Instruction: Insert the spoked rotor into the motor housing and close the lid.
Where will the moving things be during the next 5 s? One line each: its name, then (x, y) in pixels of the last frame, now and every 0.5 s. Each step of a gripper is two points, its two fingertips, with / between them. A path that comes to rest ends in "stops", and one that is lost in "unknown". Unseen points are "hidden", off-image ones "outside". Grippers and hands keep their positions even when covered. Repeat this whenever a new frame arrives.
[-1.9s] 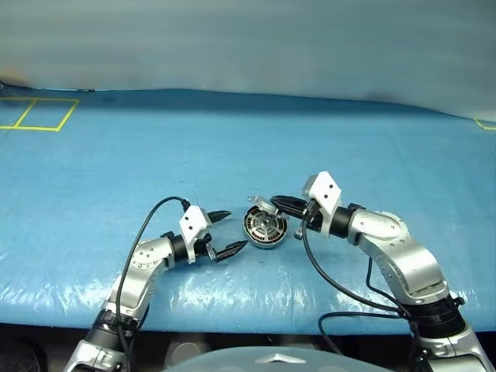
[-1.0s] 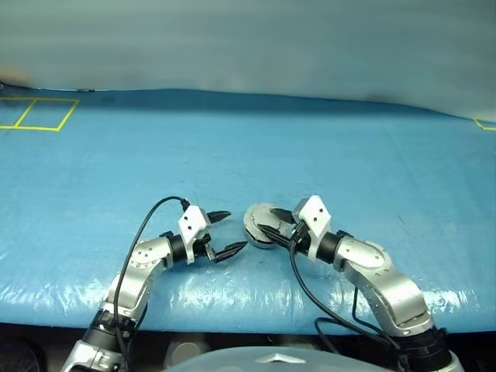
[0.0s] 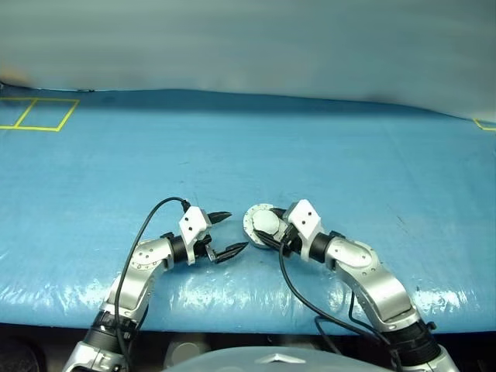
left gripper: (249, 243)/(232, 215) (249, 241)/(232, 212) (249, 240)/(232, 211) (249, 241)/(232, 212) (250, 242)/(233, 212) (250, 245)/(234, 216) (253, 244)/(237, 214) (254, 244)/(238, 214) (255, 243)/(238, 213) (255, 239)/(236, 210) (255, 216)/(248, 205)
right gripper: (253, 230)/(270, 209) (251, 229)/(267, 209) (251, 229)/(267, 208) (254, 226)/(270, 208) (254, 227)/(270, 208) (256, 226)/(272, 206) (261, 224)/(278, 206) (259, 224)/(275, 207) stops

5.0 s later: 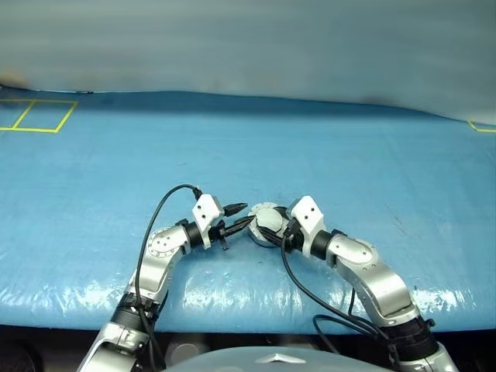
left gripper: (255, 216)/(248, 205) (259, 221)/(258, 218) (256, 223)/(255, 221) (256, 222)/(254, 220) (249, 225)/(248, 222) (244, 218)/(243, 216) (246, 217)/(244, 215) (245, 219)/(243, 218) (247, 221)/(246, 219) (258, 222)/(257, 219) (262, 222)/(260, 220)
right gripper: (257, 226)/(274, 208) (259, 226)/(275, 208) (259, 227)/(276, 208) (258, 225)/(279, 205) (288, 214)/(295, 213) (292, 211)/(309, 215) (266, 229)/(288, 211) (261, 230)/(280, 211) (260, 228)/(278, 210) (260, 229)/(277, 210) (258, 233)/(281, 211)

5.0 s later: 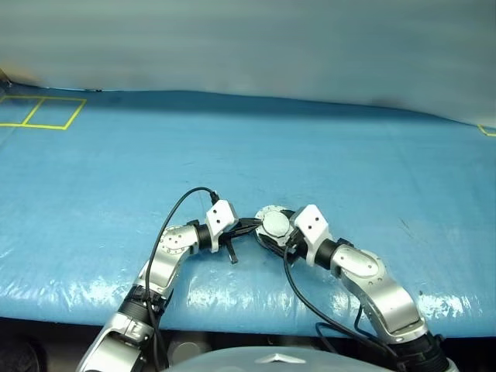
round silver lid: (276, 226) (277, 226) (276, 226) (276, 226) (271, 220) (263, 216) (263, 211) (256, 204) (248, 201) (240, 199) (236, 198)
round metal motor housing: (276, 229) (277, 229) (276, 229) (276, 229) (272, 224) (263, 220) (263, 215) (256, 208) (248, 205) (240, 201) (236, 201)
left gripper: (262, 222)/(260, 220) (263, 223)/(262, 221) (263, 223)/(261, 221) (262, 223)/(260, 221) (257, 222)/(256, 220) (263, 219)/(262, 217) (243, 201)/(241, 199) (233, 187)/(231, 190) (241, 186)/(237, 191) (248, 184)/(244, 192) (245, 187)/(241, 194)
right gripper: (258, 233)/(281, 211) (288, 195)/(312, 190) (288, 219)/(292, 226) (277, 219)/(283, 229) (284, 212)/(286, 222) (273, 208)/(276, 217) (277, 204)/(278, 215) (272, 197)/(273, 208) (264, 192)/(266, 202) (257, 188)/(259, 197) (252, 186)/(256, 196)

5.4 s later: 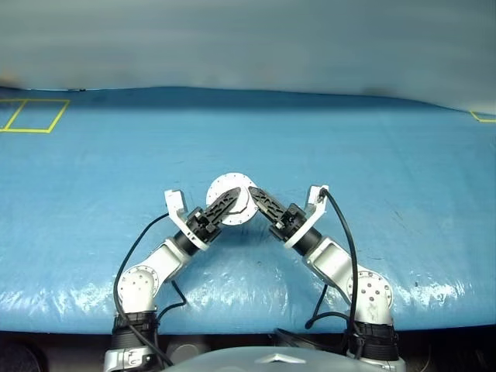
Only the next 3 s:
round silver lid: (233, 198) (225, 191) (217, 183) (186, 179) (162, 180) stops
round metal motor housing: (233, 201) (225, 193) (217, 185) (187, 182) (163, 184) stops
left gripper: (240, 188)/(236, 195) (233, 181)/(229, 189) (225, 175)/(222, 184) (194, 172)/(192, 183) (157, 169)/(143, 182) (159, 168)/(130, 174) (183, 176)/(149, 174)
right gripper: (249, 186)/(253, 195) (254, 183)/(257, 193) (258, 180)/(262, 191) (267, 186)/(280, 193) (266, 195)/(284, 197) (271, 195)/(294, 192) (277, 193)/(304, 189)

